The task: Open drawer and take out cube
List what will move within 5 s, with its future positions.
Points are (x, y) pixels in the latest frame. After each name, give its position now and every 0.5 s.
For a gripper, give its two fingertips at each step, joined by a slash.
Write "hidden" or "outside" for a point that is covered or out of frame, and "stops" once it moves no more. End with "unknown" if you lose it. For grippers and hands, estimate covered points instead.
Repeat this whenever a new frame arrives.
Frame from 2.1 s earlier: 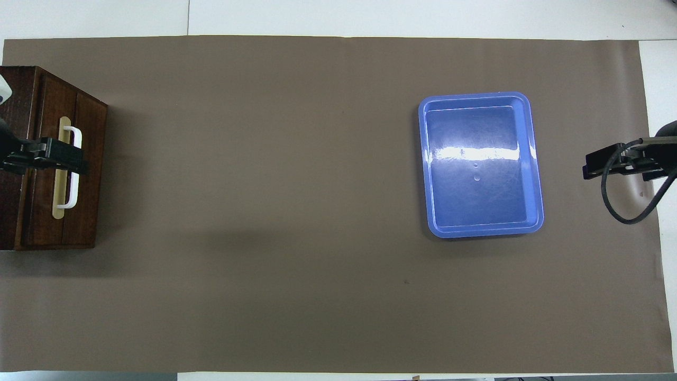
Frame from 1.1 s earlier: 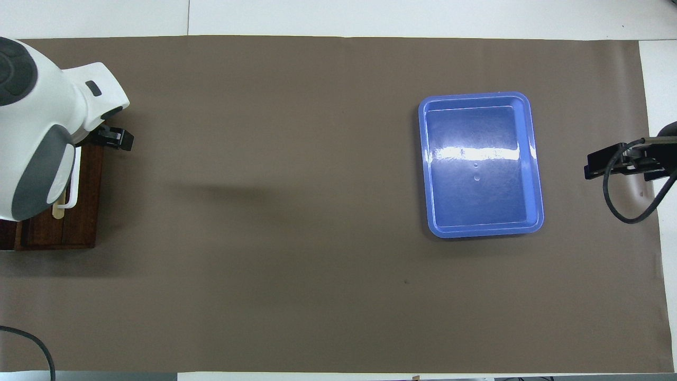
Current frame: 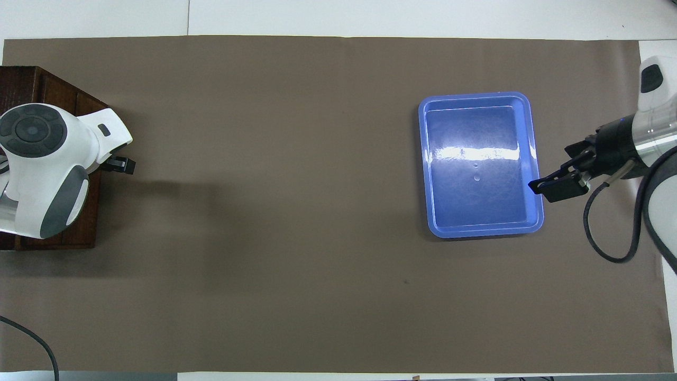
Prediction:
wooden drawer with white handle: (30, 162) (49, 162) (74, 163) (83, 163) stops
yellow cube: hidden hidden hidden hidden (91, 178) (91, 178) (91, 178) (91, 178) (91, 178) (101, 172) (115, 165)
robot's left gripper: (118, 167)/(71, 157) (153, 158)/(107, 155) (188, 159)/(144, 159) (190, 159)/(146, 161) (139, 120)/(94, 144) (66, 129)/(39, 171) (82, 150)/(68, 193) (80, 152)/(68, 195) (81, 158)/(71, 197) (79, 166)/(73, 191) (79, 150)/(76, 178)
robot's right gripper: (568, 153)/(534, 186) (506, 155)/(491, 202) (461, 168)/(459, 221) (430, 184)/(432, 238) (420, 183)/(427, 235) (422, 164)/(430, 218) (408, 174)/(417, 226) (381, 188)/(390, 237) (350, 190)/(359, 237) (315, 183)/(319, 231) (299, 175)/(303, 224)

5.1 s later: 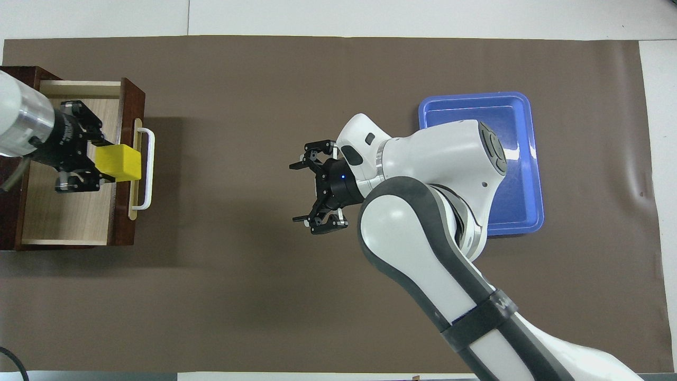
wooden drawer with white handle: (83, 163) (83, 163) (83, 163) (83, 163) (83, 163) (83, 163) (83, 163) (83, 163) (83, 163) (81, 164) (68, 164)
yellow cube: (118, 163) (211, 187) (243, 199) (253, 201) (257, 203) (257, 204) (253, 204) (252, 204) (301, 183) (387, 154) (452, 144)
robot's left gripper: (108, 150)/(107, 178) (202, 176)/(204, 202) (232, 189)/(235, 216) (242, 190)/(245, 217) (243, 190)/(247, 217) (243, 193)/(247, 220) (242, 191)/(245, 220) (186, 161)/(194, 210) (162, 163)/(164, 210) (162, 148)/(156, 191) (122, 142)/(117, 185)
robot's right gripper: (292, 169)/(296, 217) (281, 166)/(285, 213) (270, 177)/(275, 223) (261, 185)/(267, 231) (258, 187)/(265, 232) (258, 192)/(262, 219) (257, 191)/(260, 218) (255, 190)/(259, 217) (286, 177)/(289, 203) (402, 137)/(405, 161) (460, 133)/(461, 156)

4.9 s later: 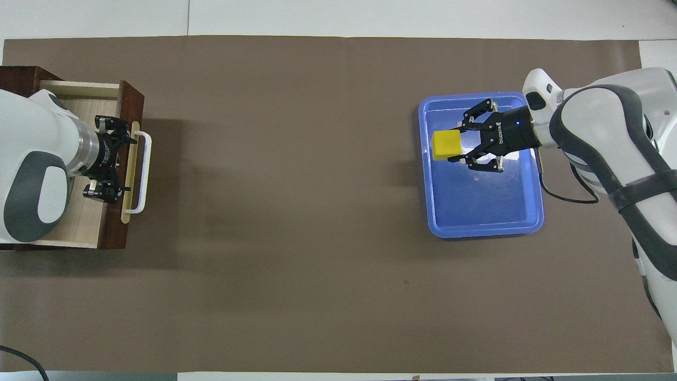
wooden drawer with white handle: (78, 165) (42, 162) (26, 162) stops
yellow cube: (446, 144) (466, 144) (454, 142) stops
robot's left gripper: (128, 143)/(123, 186) (65, 140)/(66, 184) (42, 141)/(44, 185) (28, 136)/(14, 184) (79, 172)/(27, 200) (89, 167)/(32, 177) stops
robot's right gripper: (448, 134)/(450, 157) (466, 134)/(467, 155) (455, 132)/(455, 153) (454, 132)/(454, 154) (459, 122)/(460, 159) (475, 100)/(471, 142) (526, 97)/(504, 138) (603, 154)/(555, 178) (650, 172)/(589, 177) (640, 161)/(582, 165) (630, 174)/(574, 178)

